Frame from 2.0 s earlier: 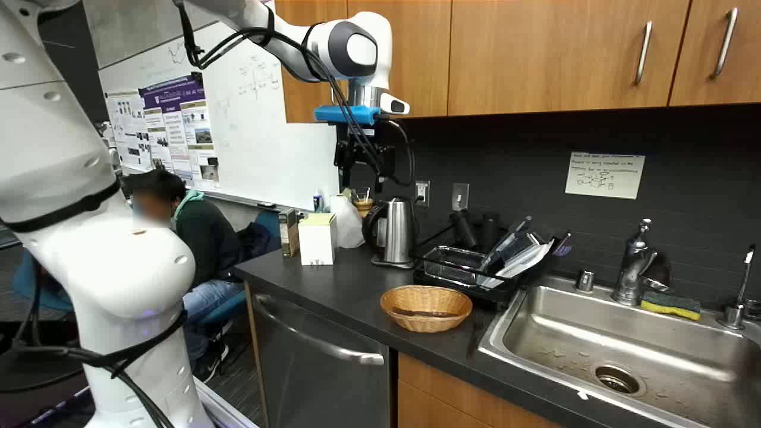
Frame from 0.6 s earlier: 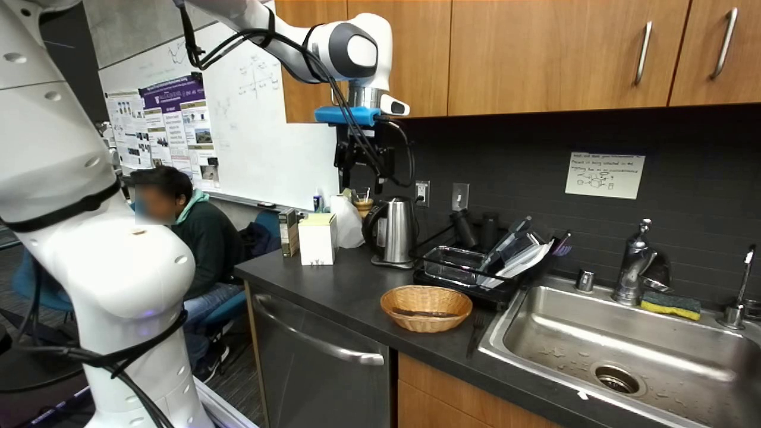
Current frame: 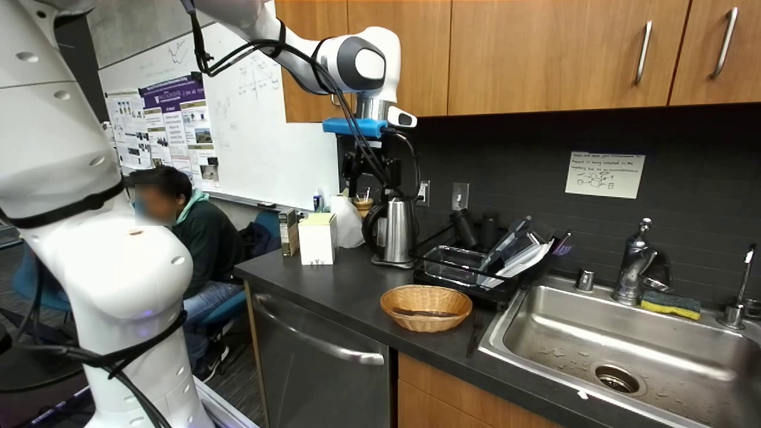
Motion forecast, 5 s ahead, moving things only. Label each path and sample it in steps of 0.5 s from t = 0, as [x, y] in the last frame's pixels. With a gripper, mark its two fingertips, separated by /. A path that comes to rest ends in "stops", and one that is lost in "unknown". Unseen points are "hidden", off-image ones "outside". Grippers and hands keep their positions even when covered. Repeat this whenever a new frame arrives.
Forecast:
gripper: [383, 206]/[354, 199] [405, 220]/[375, 213] [428, 234]/[397, 225] [442, 237]/[411, 227] [463, 241]/[432, 230] [488, 242]/[455, 231] [508, 250]/[472, 238] [524, 257]/[487, 244] [528, 250]/[490, 238] [528, 242]/[491, 232] [550, 250]/[510, 239]

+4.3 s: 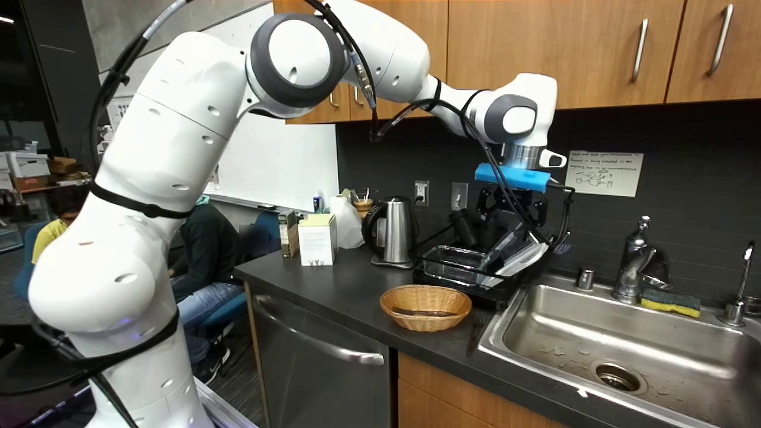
gripper: [524, 240]/[487, 230] [544, 248]/[505, 237] [551, 254]/[512, 241] [547, 260]/[511, 244] [547, 267]/[511, 249] [545, 271]/[510, 253] [546, 269]/[512, 251] [540, 269]/[518, 258] [531, 264]/[523, 259] [529, 257]/[522, 253] [528, 252]/[521, 249]

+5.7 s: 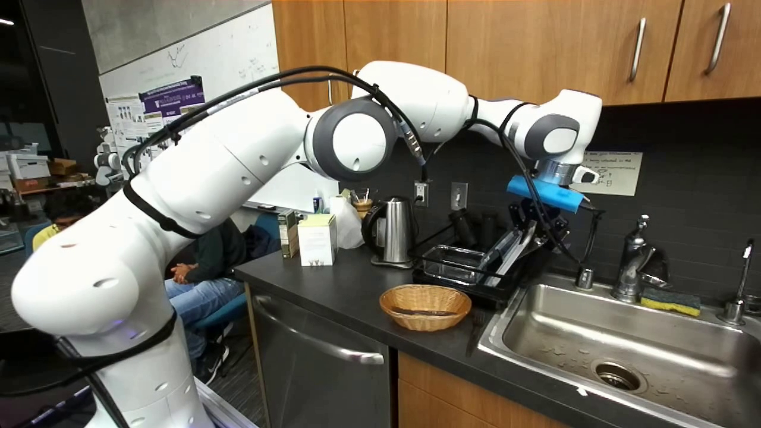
white plastic container lid: [509, 256] [506, 254] [504, 253] [501, 250] [499, 248] [495, 247] [495, 245] [494, 244] [492, 244] stops
gripper: [529, 247]/[522, 245] [526, 243]/[520, 241] [518, 241]/[512, 239] [515, 233]/[508, 231] [511, 226]/[505, 225] [504, 227]/[497, 226] [503, 222]/[497, 223] [505, 222]/[498, 223] [496, 221]/[489, 222] [491, 221]/[485, 223] [485, 221]/[479, 223]

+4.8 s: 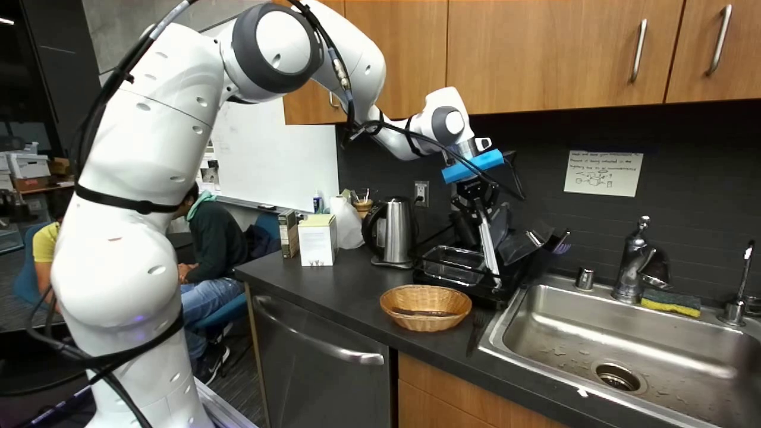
gripper: [488, 221]/[482, 223] [481, 220]/[475, 223] [476, 220]/[470, 222] [468, 219]/[463, 222] [470, 219]/[452, 229] [473, 220]/[444, 236] [473, 221]/[443, 237] [474, 223]/[445, 238] [479, 226]/[450, 240] [485, 227]/[460, 240] [480, 234]/[471, 239]

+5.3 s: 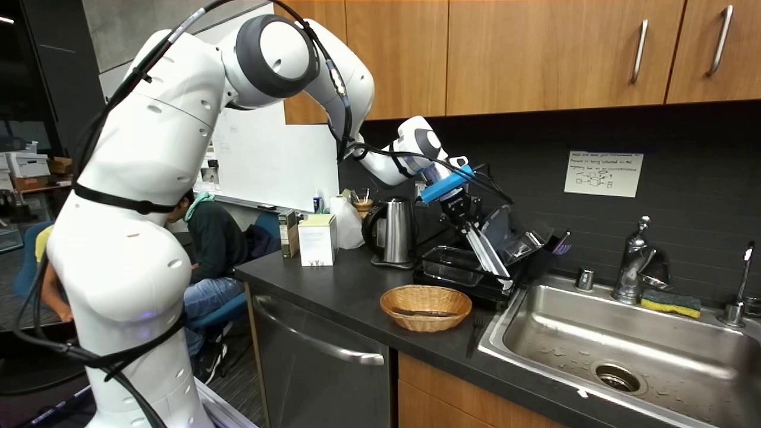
white plastic container lid: [486, 253] [487, 252] [487, 251] [487, 249] [485, 246] [483, 245] [475, 244] [471, 243] stops
gripper: [478, 235]/[474, 237] [478, 233]/[474, 236] [476, 230]/[472, 233] [471, 227]/[467, 230] [468, 226]/[465, 229] [462, 227]/[459, 231] [454, 226]/[451, 230] [448, 226]/[445, 230] stops

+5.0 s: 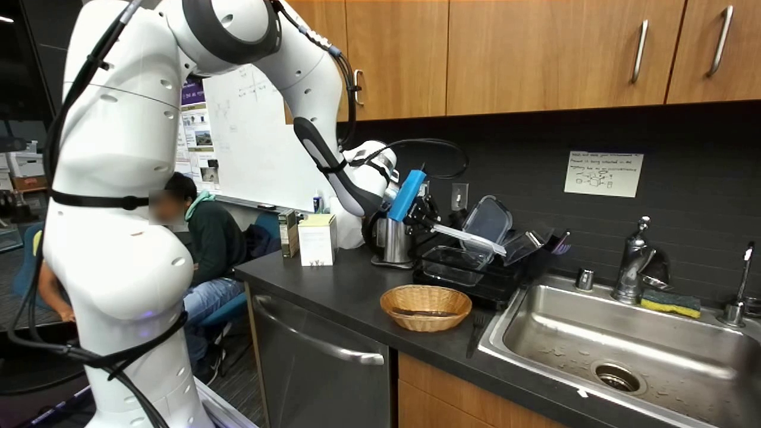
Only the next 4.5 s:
white plastic container lid: [468, 240] [468, 242] [474, 257] [476, 260] stops
translucent blue-gray lid: [485, 227] [486, 228] [498, 237] [505, 241] stops
gripper: [444, 227]/[442, 231] [442, 230]/[440, 234] [438, 223]/[430, 239] [439, 216]/[425, 242] [448, 229]/[428, 253] [453, 224]/[431, 245] [457, 227]/[436, 248] [461, 235]/[439, 255] [466, 237]/[447, 256] [463, 243]/[456, 251]

